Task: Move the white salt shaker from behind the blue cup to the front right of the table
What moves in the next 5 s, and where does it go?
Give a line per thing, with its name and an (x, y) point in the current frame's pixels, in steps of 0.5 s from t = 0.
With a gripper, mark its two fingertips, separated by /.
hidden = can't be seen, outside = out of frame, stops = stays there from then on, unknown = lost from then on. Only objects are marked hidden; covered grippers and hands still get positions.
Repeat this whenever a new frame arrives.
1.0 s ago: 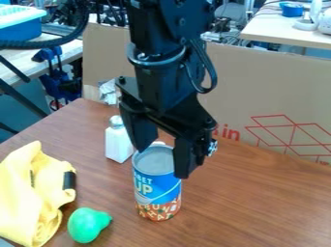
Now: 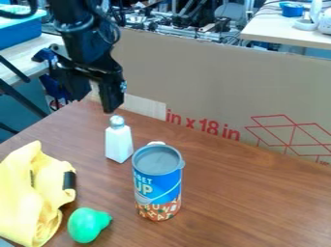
white salt shaker: (118, 141) (118, 141) (118, 141) (120, 140) (121, 140) (121, 140) (121, 140) (124, 142) (120, 143) (146, 95) (236, 118)
black robot gripper: (78, 101)/(108, 112) (79, 104)/(107, 113) (89, 111)/(115, 119) (101, 113)/(127, 121) (110, 115)/(136, 122) (94, 132)/(121, 139) (97, 138)/(122, 145) (116, 127)/(136, 134) (112, 127)/(131, 134) (135, 76)/(159, 85) (224, 96)/(250, 106)

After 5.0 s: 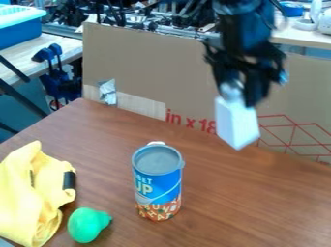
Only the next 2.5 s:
white salt shaker: (236, 118) (296, 207) (279, 233) (272, 235) stops
black robot gripper: (224, 96)/(250, 106) (288, 184)/(320, 201) (274, 218)/(302, 241) (256, 193)/(299, 218) (251, 158)/(302, 178) (249, 143)/(303, 162)

